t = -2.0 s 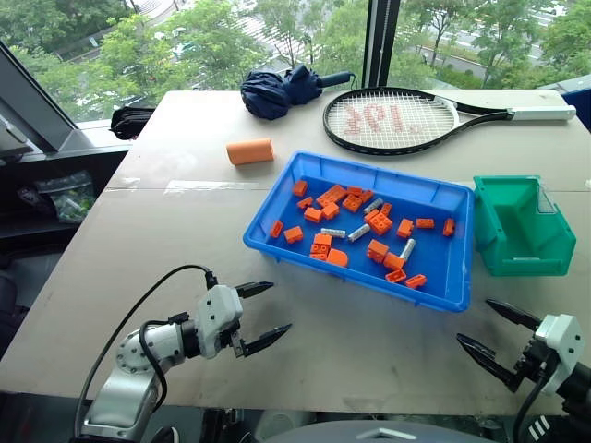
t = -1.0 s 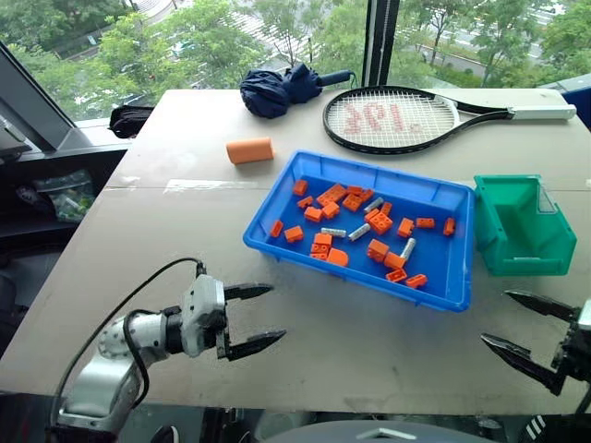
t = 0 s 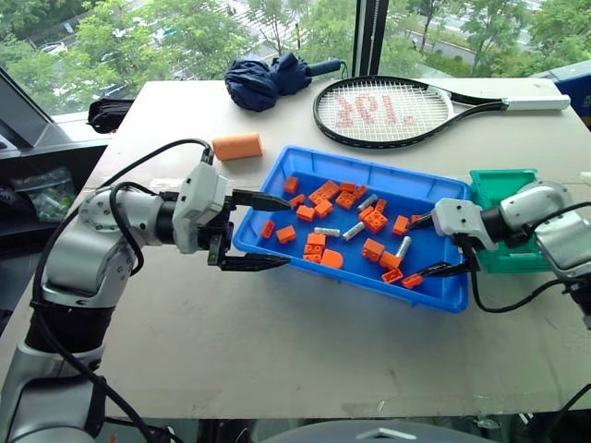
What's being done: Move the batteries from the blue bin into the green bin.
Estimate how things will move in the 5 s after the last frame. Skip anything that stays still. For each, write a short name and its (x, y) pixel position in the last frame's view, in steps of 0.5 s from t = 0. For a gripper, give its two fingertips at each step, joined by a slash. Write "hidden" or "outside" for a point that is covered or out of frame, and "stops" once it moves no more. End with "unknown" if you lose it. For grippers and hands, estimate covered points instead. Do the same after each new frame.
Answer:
gray battery: (404, 247) (402, 246) (399, 244) (441, 236) (484, 228) (508, 232) hidden hidden hidden hidden (507, 229)
gray battery: (354, 231) (353, 229) (352, 229) (352, 229) (352, 228) (352, 228) (349, 228) (346, 227) (357, 212) (377, 187) (453, 170)
left gripper: (293, 206)/(292, 260) (299, 204)/(297, 260) (295, 200)/(296, 257) (305, 184)/(310, 238) (314, 169)/(323, 219) (320, 158)/(331, 207) (294, 172)/(305, 218) (268, 186)/(278, 230) (271, 184)/(281, 230) (281, 176)/(290, 224) (298, 163)/(305, 213)
right gripper: (406, 228)/(416, 274) (395, 229)/(408, 270) (395, 240)/(391, 247) (445, 223)/(436, 234) (495, 206)/(481, 220) (539, 186)/(512, 211) (455, 200)/(436, 227) (370, 215)/(360, 242) (362, 205)/(355, 228) (381, 183)/(375, 198) (457, 167)/(450, 177)

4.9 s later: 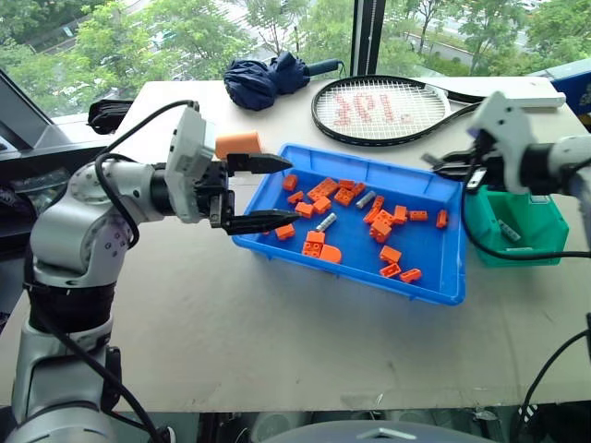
gray battery: (508, 230) (505, 228) (505, 228) (502, 227) (499, 226) (496, 225) stops
gray battery: (436, 163) (524, 195) (497, 229) (494, 228) (490, 226) (488, 225) stops
left gripper: (294, 165)/(301, 215) (314, 152)/(320, 204) (309, 157)/(316, 209) (278, 177)/(288, 226) (247, 197)/(260, 243) (247, 190)/(263, 236) (251, 184)/(267, 229) stops
right gripper: (440, 160)/(433, 170) (526, 195)/(518, 204) (537, 179)/(497, 203) (433, 189)/(406, 217) (328, 198)/(316, 232) (311, 205)/(308, 243) (319, 209)/(316, 243) (319, 213)/(315, 230) (320, 215)/(317, 223) (322, 214)/(317, 221) (322, 214)/(316, 229)

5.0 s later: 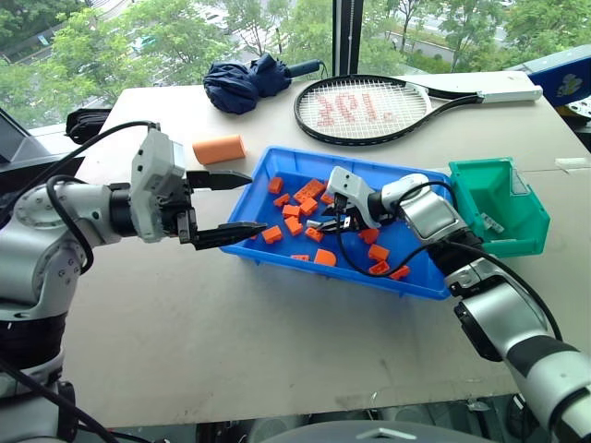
gray battery: (493, 224) (493, 224) (493, 224) (493, 224) (493, 224) (495, 225) (499, 227) (503, 229) (503, 229) (507, 224) hidden
gray battery: (319, 225) (319, 222) (321, 225) (323, 225) (326, 224) (362, 216) (422, 196) (481, 176) (508, 223) (509, 233) (506, 233)
left gripper: (253, 180)/(269, 225) (253, 179)/(268, 224) (253, 178)/(267, 223) (256, 178)/(269, 223) (258, 178)/(272, 223) (265, 176)/(278, 222) (275, 172)/(286, 221) (286, 169)/(295, 219) (298, 160)/(307, 208) (290, 162)/(298, 209) (281, 163)/(291, 210)
right gripper: (322, 214)/(316, 229) (320, 217)/(316, 224) (322, 215)/(315, 231) (325, 216)/(317, 232) (327, 218)/(320, 232) (366, 212)/(360, 221) (426, 193)/(419, 203) (486, 175)/(478, 185) (534, 198)/(511, 214) (466, 172)/(432, 191) (406, 176)/(379, 197)

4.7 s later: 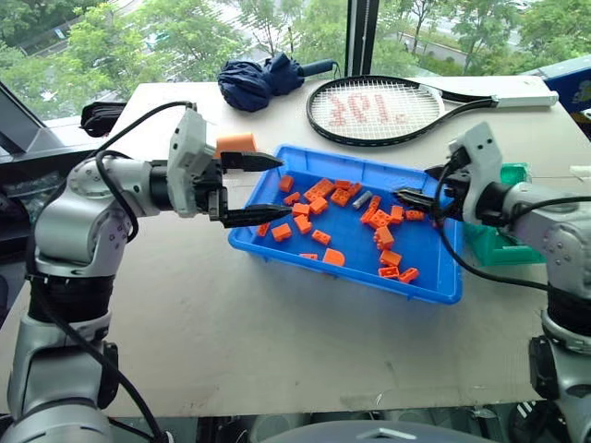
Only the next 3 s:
gray battery: (509, 235) (505, 232) (500, 228) (500, 228) (502, 229) stops
gray battery: (362, 199) (357, 200) (351, 201) (375, 198) (440, 190) (492, 192) (490, 231)
left gripper: (284, 162)/(293, 209) (280, 164)/(290, 210) (276, 165)/(287, 211) (281, 161)/(292, 209) (300, 151)/(308, 202) (313, 146)/(321, 199) (308, 164)/(317, 213)
right gripper: (425, 171)/(392, 193) (394, 180)/(370, 199) (362, 189)/(348, 205) (375, 191)/(365, 203) (438, 183)/(429, 191) (495, 178)/(481, 184) (527, 182)/(487, 196)

